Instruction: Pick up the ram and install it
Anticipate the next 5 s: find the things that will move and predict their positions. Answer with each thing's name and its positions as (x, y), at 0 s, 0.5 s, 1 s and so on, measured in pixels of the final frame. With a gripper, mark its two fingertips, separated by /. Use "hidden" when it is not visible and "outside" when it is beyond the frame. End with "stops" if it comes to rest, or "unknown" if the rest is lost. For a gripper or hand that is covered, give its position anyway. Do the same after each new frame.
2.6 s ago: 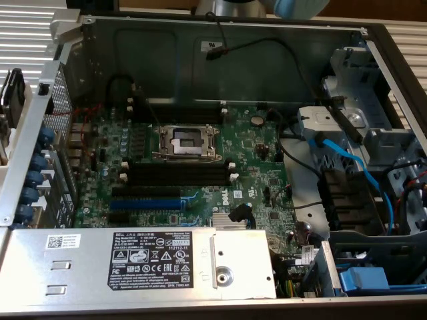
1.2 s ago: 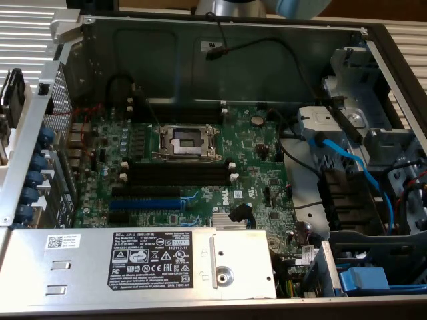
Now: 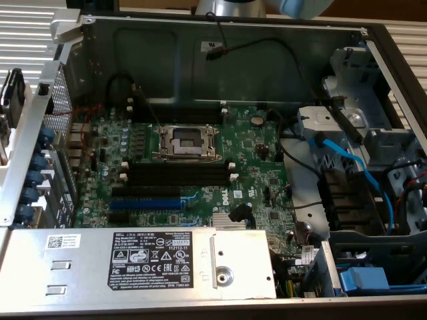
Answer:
green RAM stick: hidden (10, 22) (17, 22) (29, 21) (41, 21) (52, 21) (59, 22) (67, 22) (78, 23) (99, 22) (123, 21)
gripper: outside outside outside outside (4, 11)/(4, 12) (32, 12)/(31, 13) (49, 12)/(49, 13) (61, 13)/(60, 14) (76, 13)/(76, 14) (100, 14)/(100, 15) (123, 12)/(123, 13)

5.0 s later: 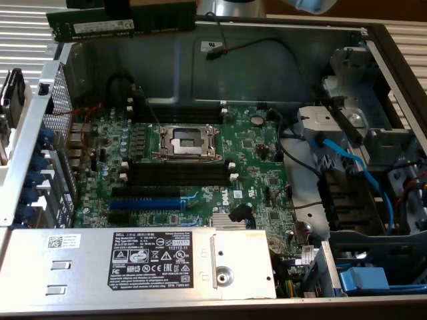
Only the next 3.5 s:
green RAM stick: (123, 21) (142, 19) (161, 16) (165, 17) (169, 17) (172, 17) stops
gripper: (123, 12)/(123, 13) (143, 7)/(143, 8) (157, 7)/(157, 8) (164, 10)/(164, 11) (169, 14)/(169, 15) (171, 9)/(171, 10) stops

